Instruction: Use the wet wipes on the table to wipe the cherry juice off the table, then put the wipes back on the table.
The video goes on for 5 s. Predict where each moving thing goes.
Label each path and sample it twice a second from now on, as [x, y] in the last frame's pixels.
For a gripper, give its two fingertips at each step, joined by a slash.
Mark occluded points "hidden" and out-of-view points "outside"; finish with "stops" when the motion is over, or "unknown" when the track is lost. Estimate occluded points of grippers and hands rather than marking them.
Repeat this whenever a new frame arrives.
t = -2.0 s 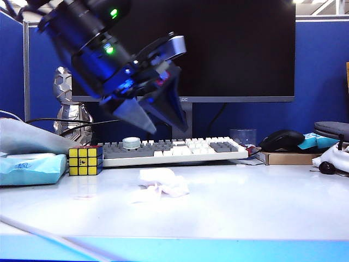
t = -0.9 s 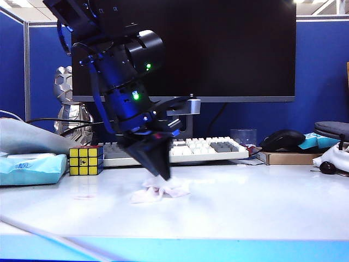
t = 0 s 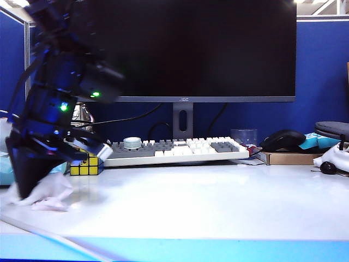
crumpled white wet wipe: [44, 193] [132, 193] [70, 181] [138, 184] [125, 173] [134, 179] [192, 201] [139, 189] [196, 178] [205, 177] [137, 176]
robot's left gripper: [30, 206]/[32, 207] [143, 197]/[145, 196] [62, 191]/[63, 192] [158, 169]/[160, 169] [114, 161]/[116, 161] [131, 186]/[132, 187] [218, 214]/[220, 214] [114, 192]/[116, 193] [211, 172]/[212, 171] [194, 186]/[196, 185] [92, 188]/[93, 188]

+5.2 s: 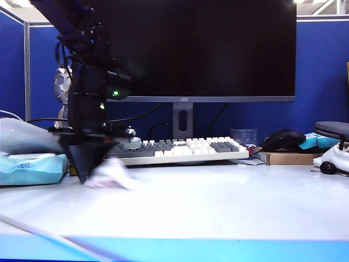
crumpled white wet wipe: [111, 175] [127, 179] stops
robot's left gripper: [91, 190]/[100, 191] [110, 128]/[121, 127] [112, 14]/[113, 13] outside outside outside outside outside stops

